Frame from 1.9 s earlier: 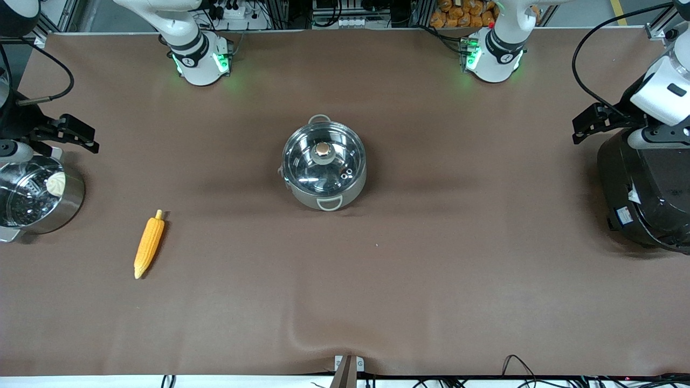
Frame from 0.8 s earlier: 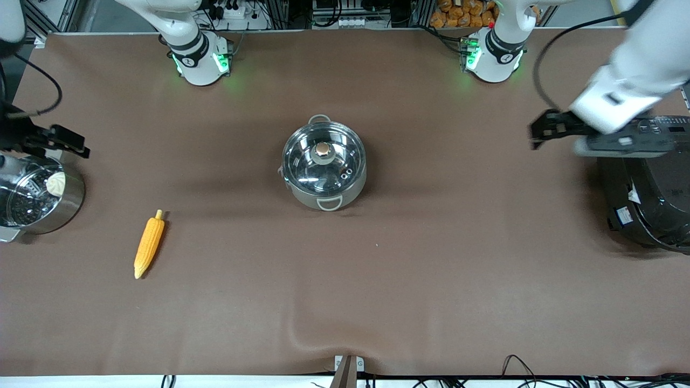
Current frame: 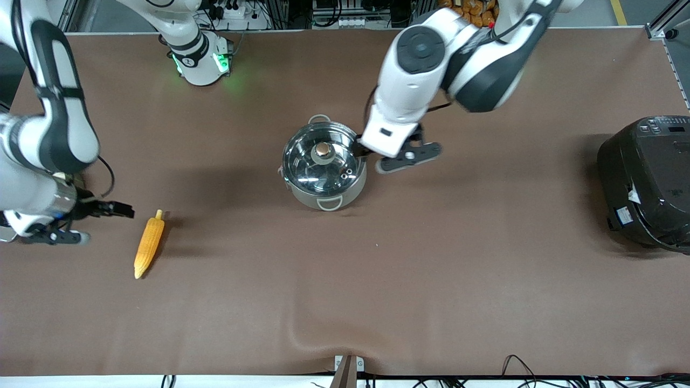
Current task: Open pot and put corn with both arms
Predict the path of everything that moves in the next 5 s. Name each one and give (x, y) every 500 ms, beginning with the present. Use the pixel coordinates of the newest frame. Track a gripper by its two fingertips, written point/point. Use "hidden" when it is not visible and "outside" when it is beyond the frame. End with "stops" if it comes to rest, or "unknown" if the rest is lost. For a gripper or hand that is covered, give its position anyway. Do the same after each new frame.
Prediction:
yellow corn cob: (149, 245) (149, 245) (148, 244) (146, 240) (145, 236) (190, 218) (238, 198) (280, 182) (309, 172) (322, 166) (326, 162)
glass pot lid with knob: (323, 156) (323, 156) (323, 156) (323, 156) (323, 156) (389, 166) (457, 176) (494, 187) (490, 193) stops
robot's left gripper: (361, 157)/(396, 147) (322, 159)/(354, 148) (312, 160)/(341, 150) (312, 157)/(334, 150) (315, 156)/(330, 151) (339, 155)/(357, 148) (447, 173)/(465, 166) (493, 185)/(509, 180) (487, 194)/(501, 190) (485, 194)/(498, 189) (489, 197)/(513, 189)
robot's right gripper: (100, 215)/(131, 216) (127, 234)/(155, 235) (134, 241)/(161, 242) (141, 243)/(153, 242) (139, 233)/(150, 232) (150, 216)/(162, 215) (212, 197)/(224, 197) (272, 177)/(285, 175) (299, 172)/(310, 168) (315, 165)/(325, 162) (320, 162)/(330, 158)

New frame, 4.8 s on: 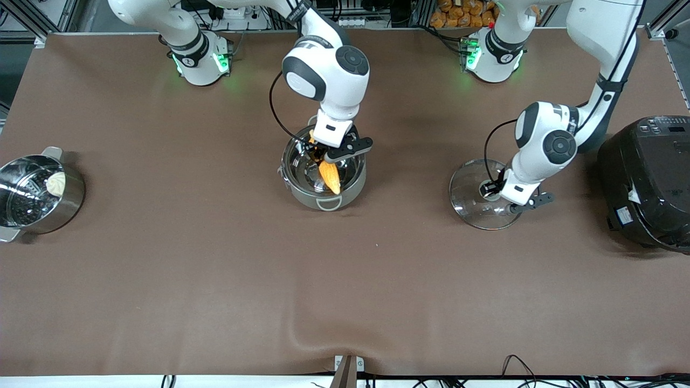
robot's left gripper: (486, 194)/(502, 189) (503, 201)/(531, 190) (535, 202)/(569, 188) (540, 190)/(578, 177) (556, 177)/(598, 167) (562, 164)/(607, 156) (560, 157)/(606, 154) (559, 153)/(604, 152) (563, 149)/(608, 146) (569, 147)/(614, 144) (570, 147)/(615, 146)
robot's right gripper: (318, 163)/(328, 160) (320, 162)/(329, 158) (322, 157)/(331, 152) (321, 158)/(330, 152) (315, 164)/(335, 148) (303, 163)/(328, 147) (217, 195)/(252, 184) (140, 190)/(180, 183) (84, 167)/(127, 165) (43, 148)/(87, 149) (31, 142)/(77, 143)

